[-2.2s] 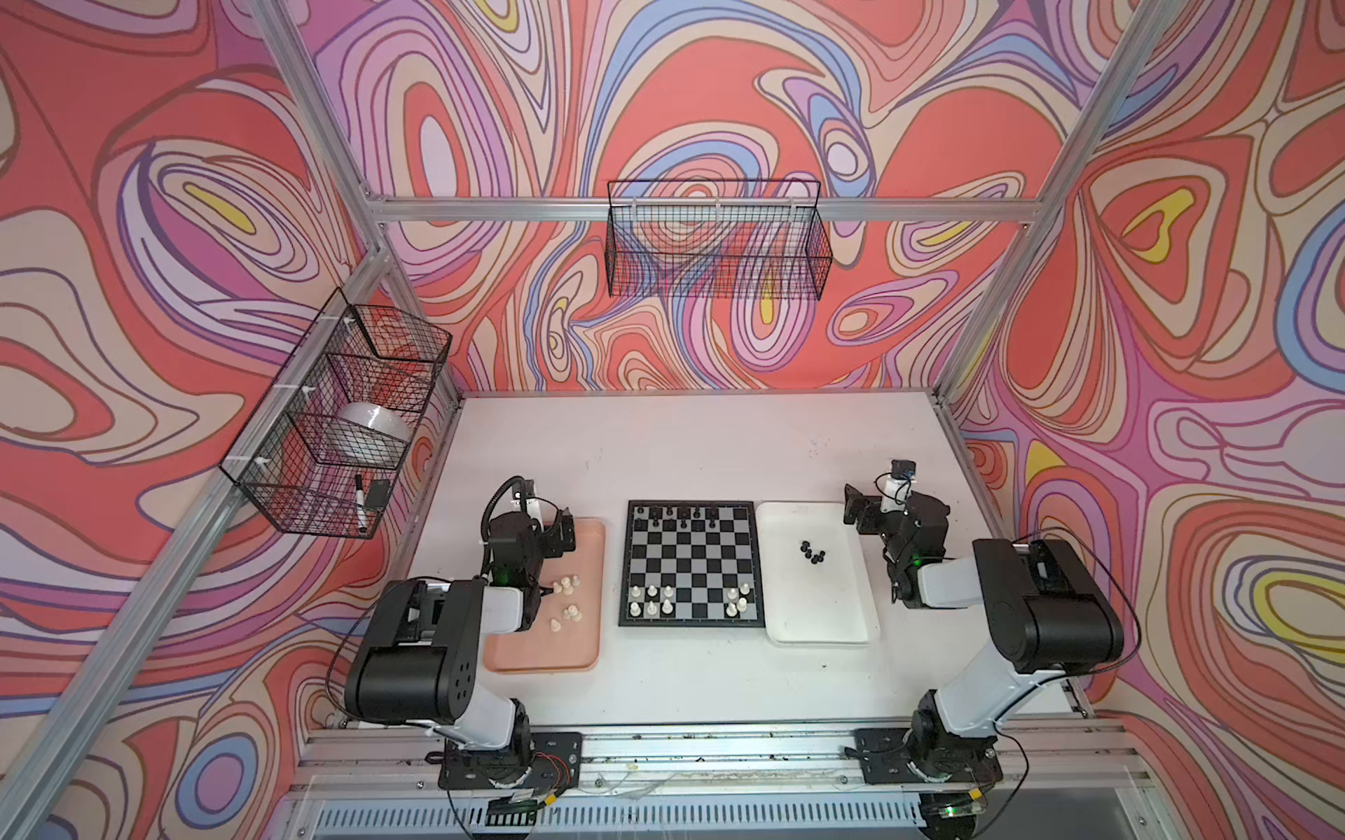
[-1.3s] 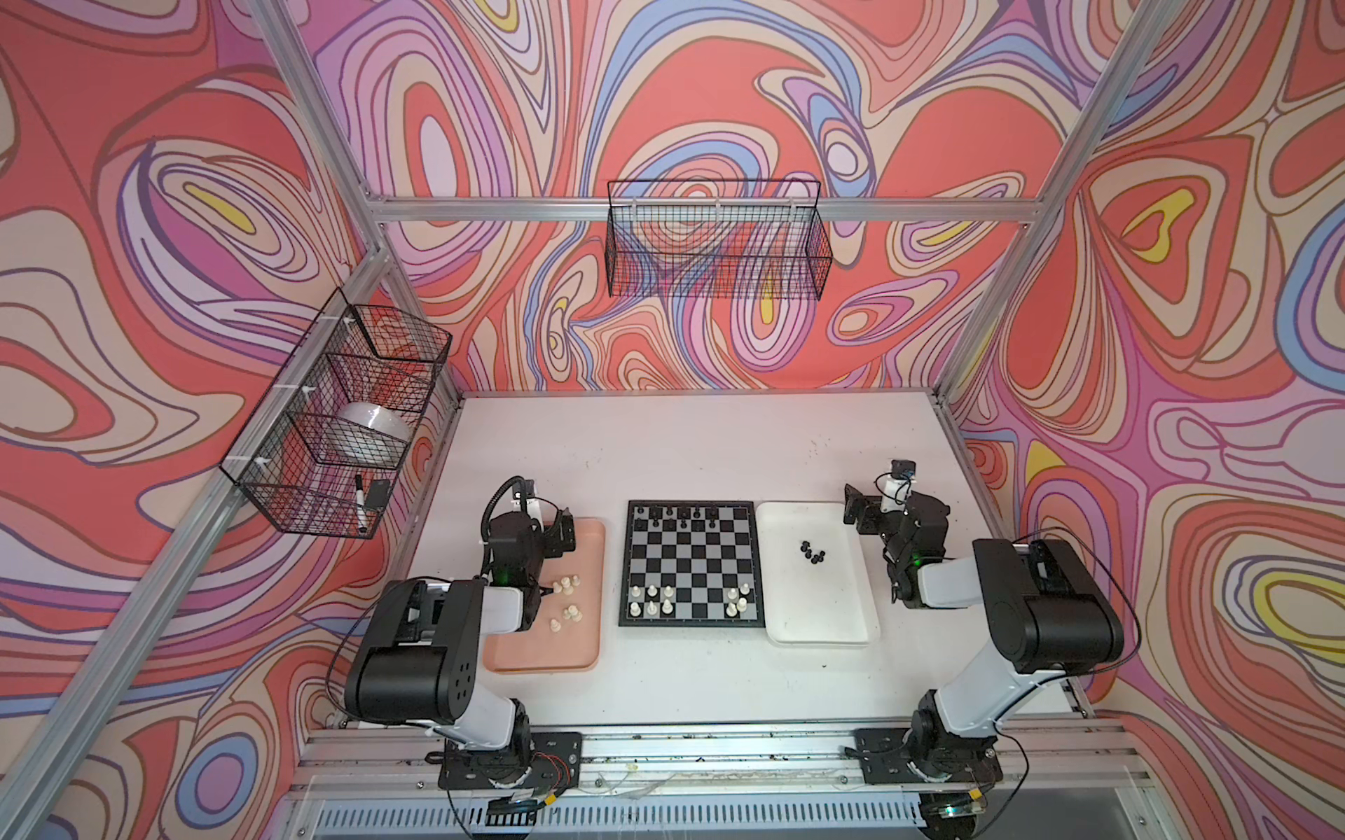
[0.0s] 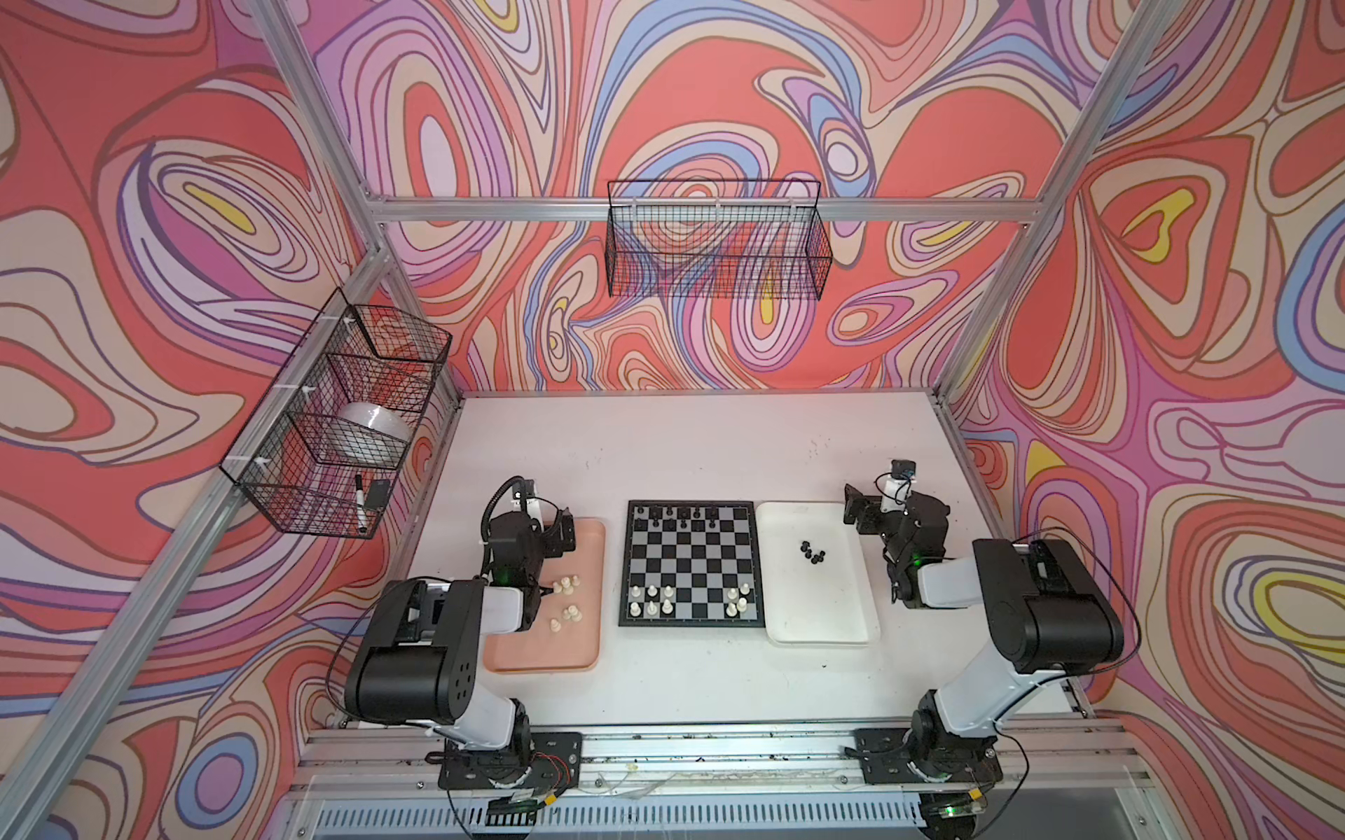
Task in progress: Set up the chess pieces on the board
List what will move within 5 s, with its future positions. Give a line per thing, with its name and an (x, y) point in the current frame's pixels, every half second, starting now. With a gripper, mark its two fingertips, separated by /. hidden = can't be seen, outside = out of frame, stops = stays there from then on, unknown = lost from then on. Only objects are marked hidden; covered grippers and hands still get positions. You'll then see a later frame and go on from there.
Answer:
robot's left gripper: (516, 513)/(566, 511) (519, 509)/(569, 509) (519, 493)/(571, 499) (526, 469)/(578, 482) (542, 466)/(593, 485) (550, 471)/(600, 492) (551, 483)/(600, 504) (554, 486)/(602, 508) stops
robot's right gripper: (845, 487)/(890, 488) (857, 469)/(903, 473) (860, 444)/(899, 456) (857, 479)/(887, 491) (831, 540)/(858, 545) (815, 539)/(834, 542) (800, 530)/(816, 530) (800, 536)/(813, 534) (796, 541)/(809, 539) stops

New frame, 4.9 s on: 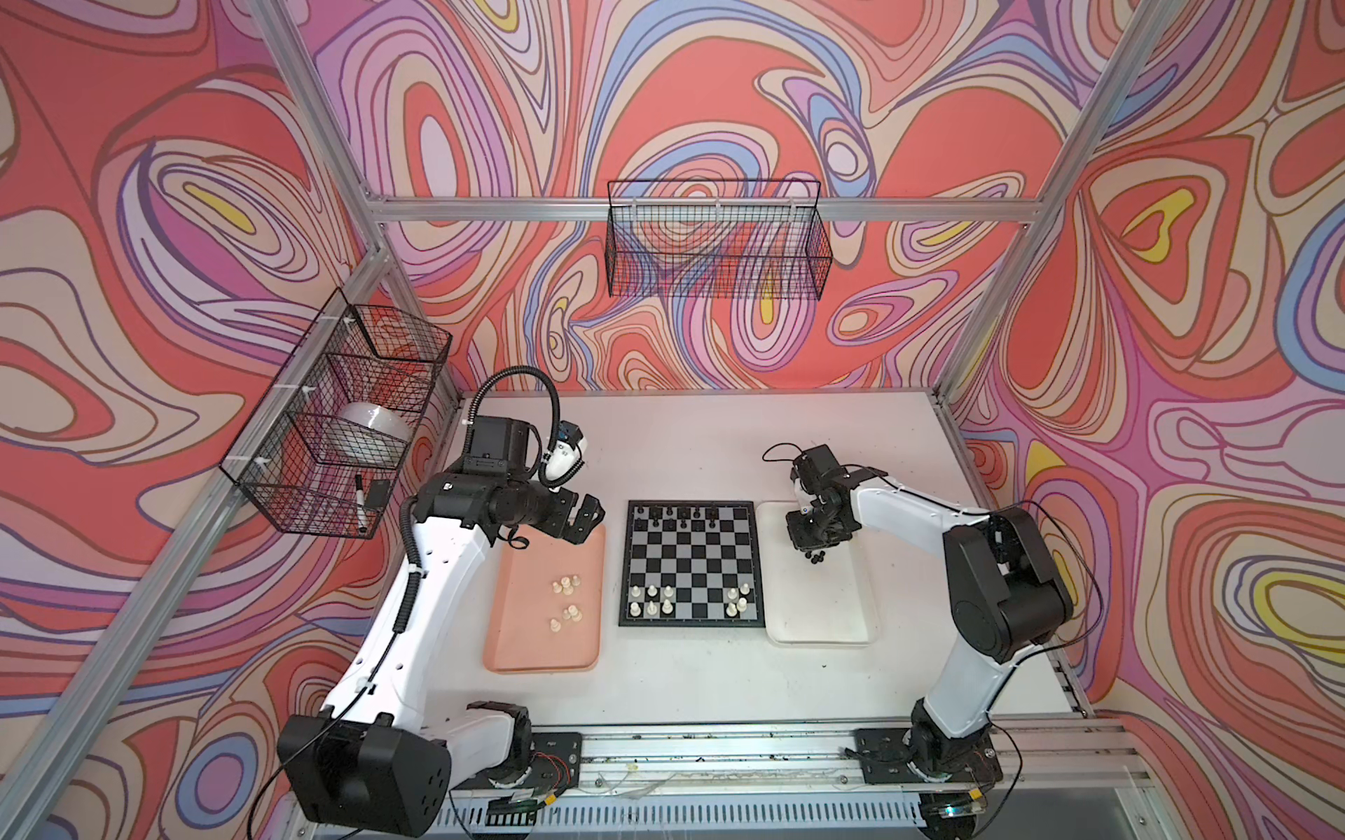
black chess piece: (805, 546) (805, 546) (805, 546) hidden hidden hidden hidden hidden hidden hidden (712, 512)
robot's right gripper: (798, 543)/(805, 542) (800, 542)/(805, 542) (803, 542)/(805, 541) (804, 538)/(804, 538) (802, 524)/(802, 524) (776, 490)/(776, 490) (732, 504)/(732, 504) (724, 509)/(724, 509) (721, 506)/(724, 505) stops

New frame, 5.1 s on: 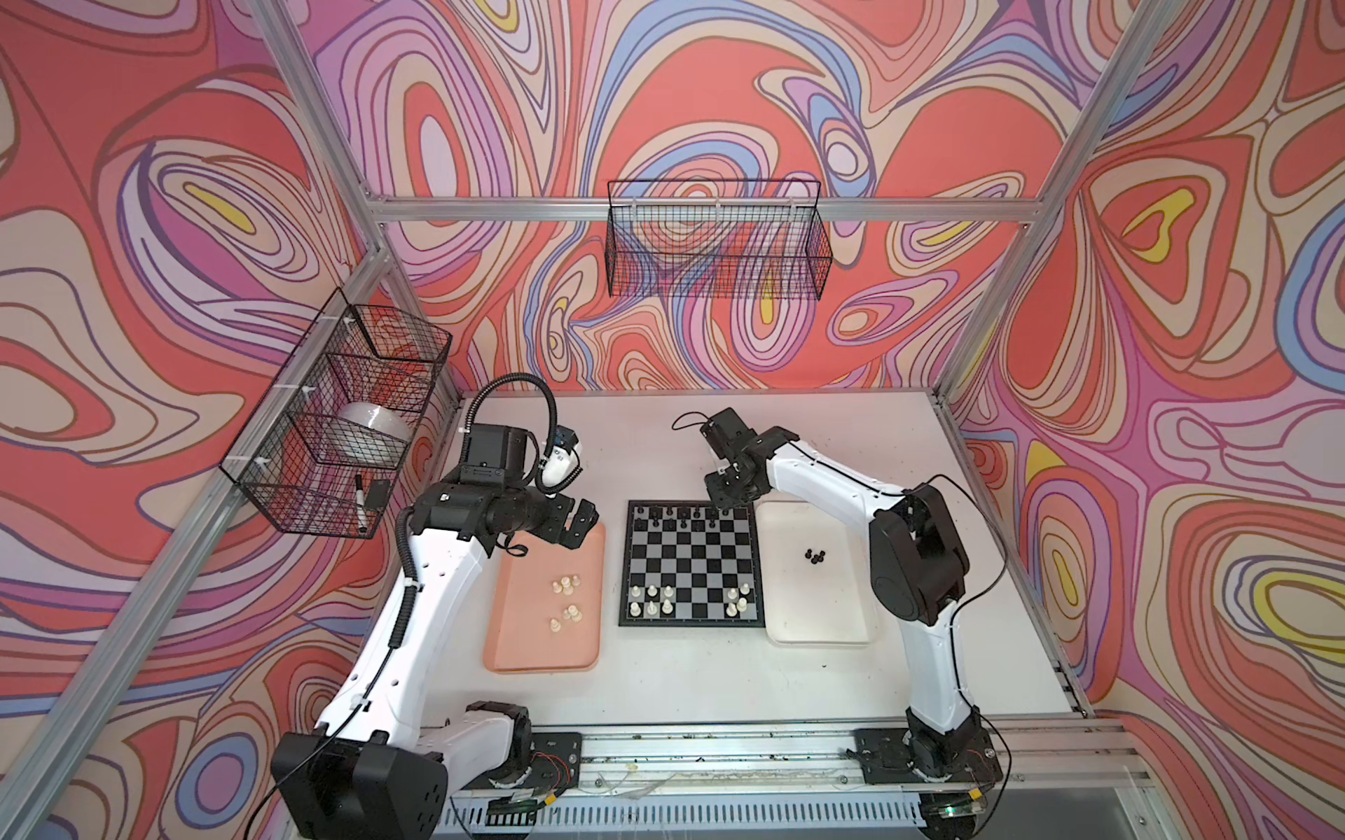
robot's right gripper: (721, 498)/(730, 495) (755, 483)/(767, 480) (833, 527)/(846, 528) (822, 532)/(834, 533) (821, 538)/(833, 540) (821, 544)/(832, 545) (819, 547)/(829, 549) (819, 551)/(828, 552) (820, 552)/(826, 553) (821, 552)/(824, 552) (821, 528)/(823, 528)

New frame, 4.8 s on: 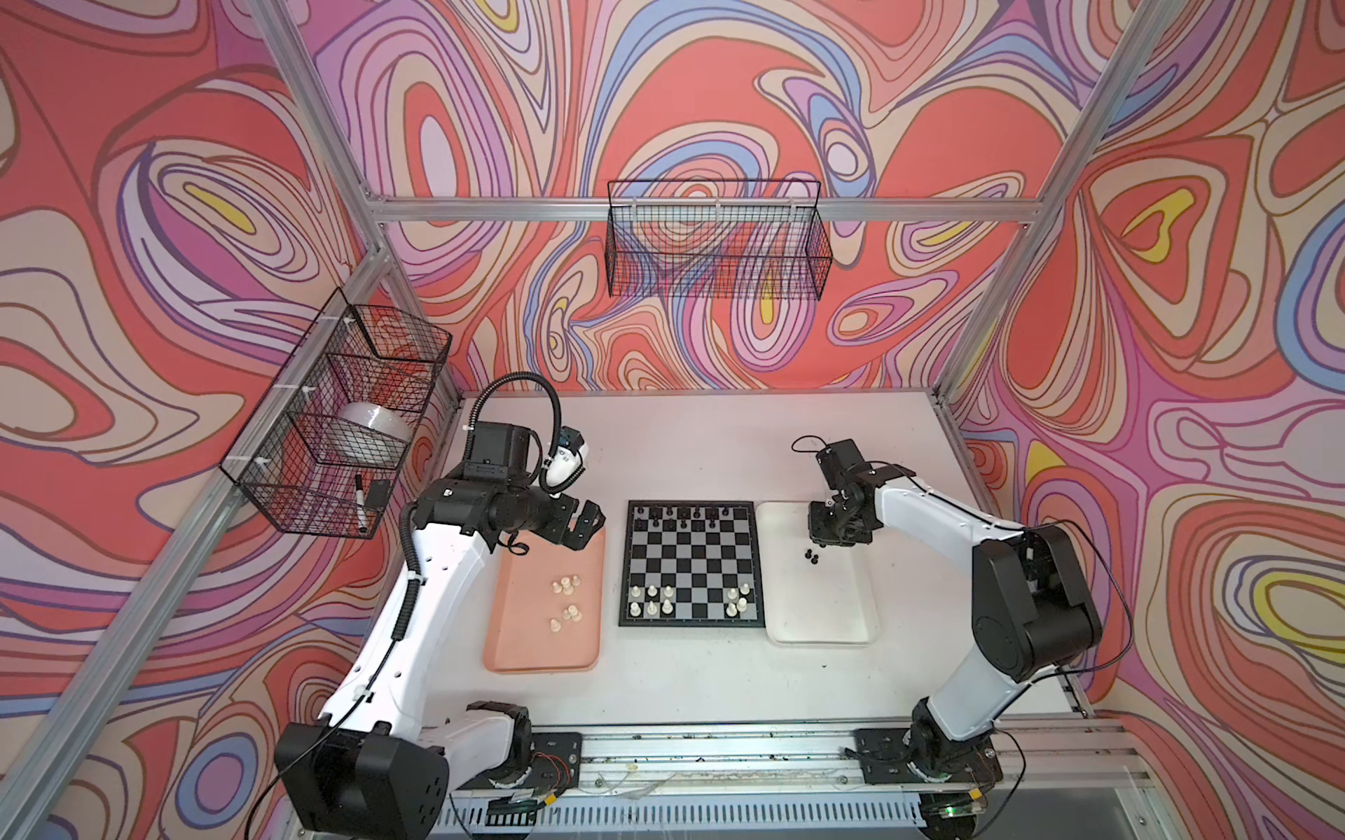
robot's right gripper: (822, 537)/(825, 538) (818, 515)/(821, 515) (794, 495)/(797, 495) (745, 501)/(747, 501) (739, 504)/(742, 504) (739, 509)/(741, 508) (737, 509)/(743, 508) (735, 506)/(745, 504) (756, 483)/(766, 482) (818, 553)/(828, 553) (820, 565)/(828, 566)

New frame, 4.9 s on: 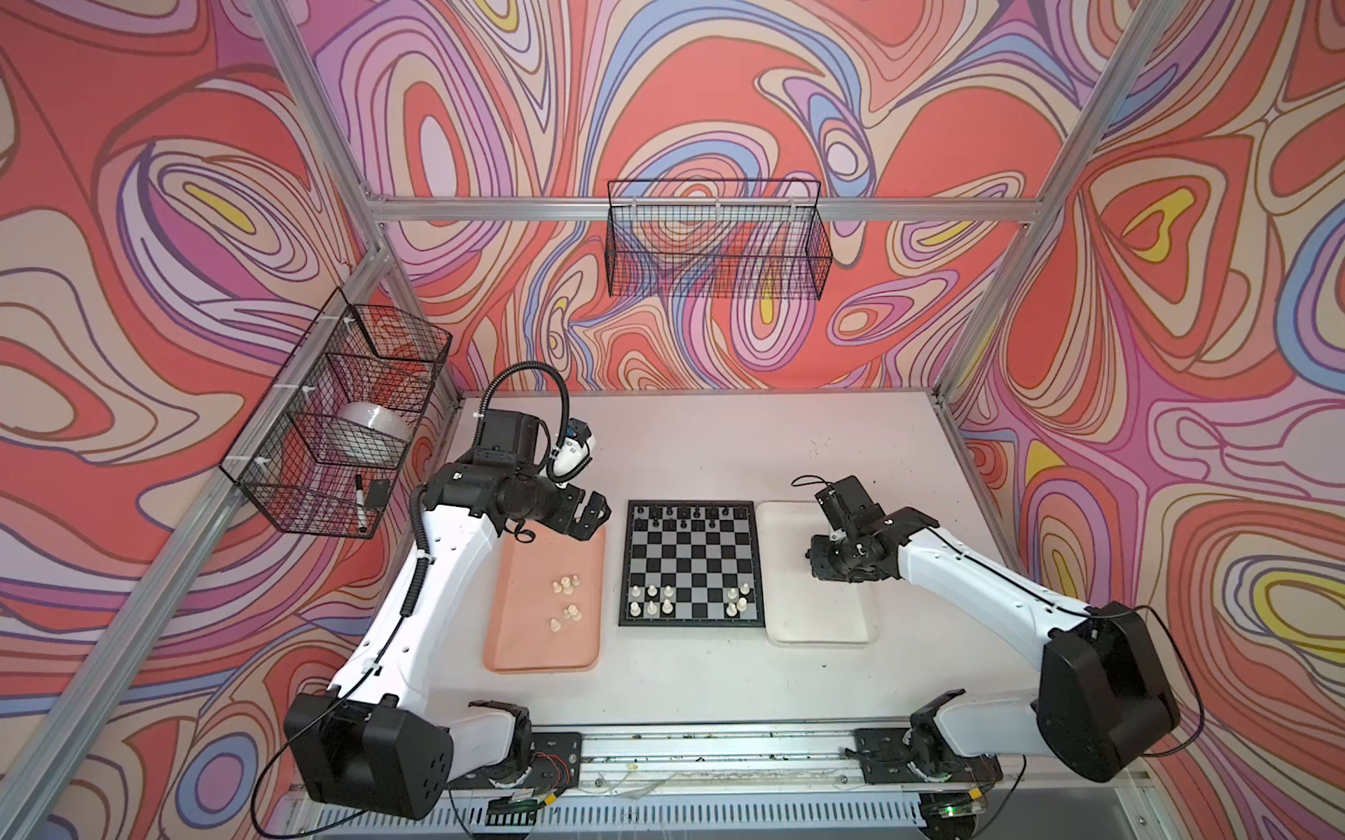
robot's right gripper: (821, 566)/(829, 567) (814, 562)/(824, 562) (813, 551)/(823, 552) (812, 552)/(821, 552) (813, 555)/(821, 556) (811, 556)/(818, 557) (813, 558)/(815, 559) (817, 559)/(819, 559) (821, 553)/(824, 554) (820, 542)/(823, 542) (792, 518)/(795, 518)

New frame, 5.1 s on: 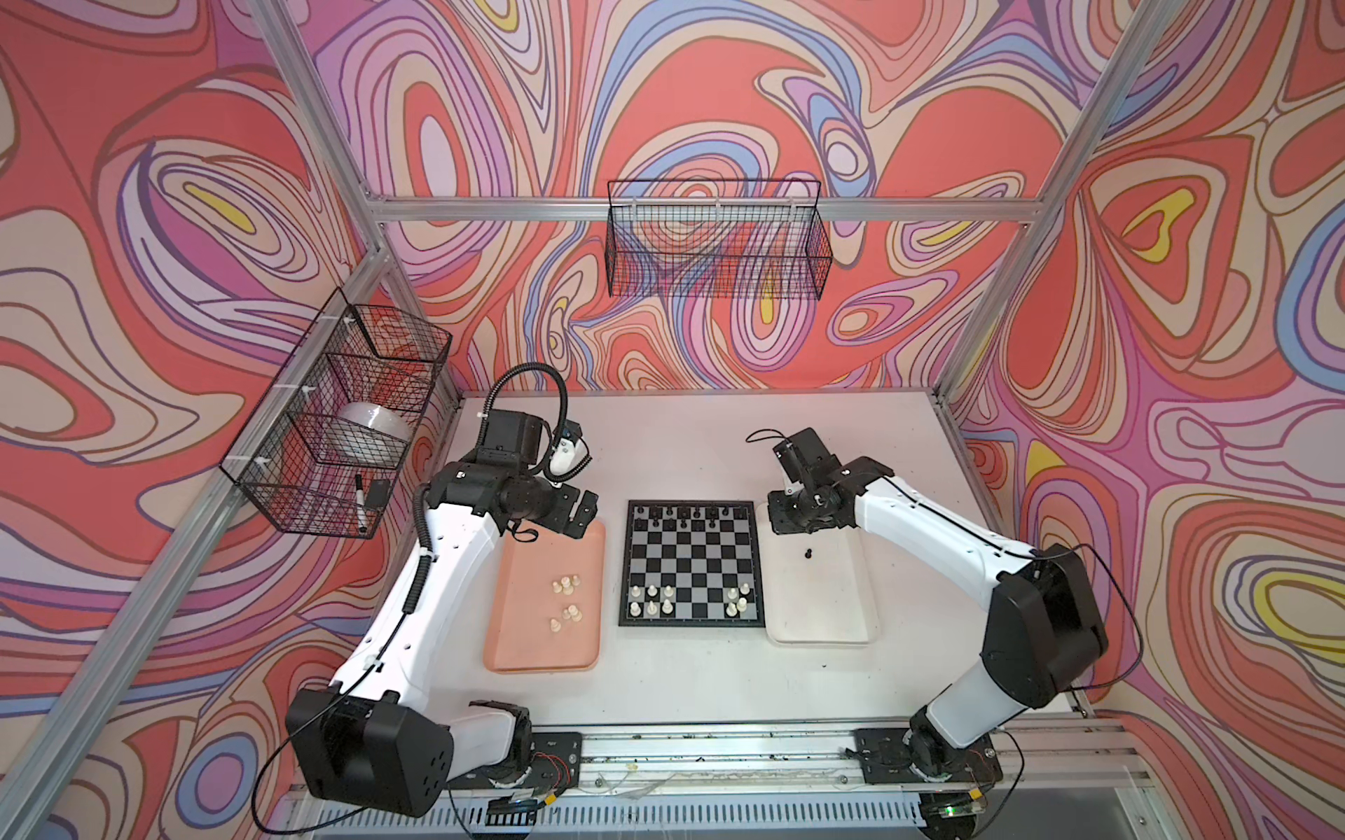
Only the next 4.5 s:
robot's right gripper: (780, 520)/(783, 520) (725, 528)/(727, 528) (723, 529)/(726, 528) (722, 527)/(725, 526) (723, 525)/(726, 525) (721, 526)/(728, 525) (722, 526)/(732, 524) (733, 519)/(744, 516) (811, 534)/(823, 535) (811, 543)/(823, 544)

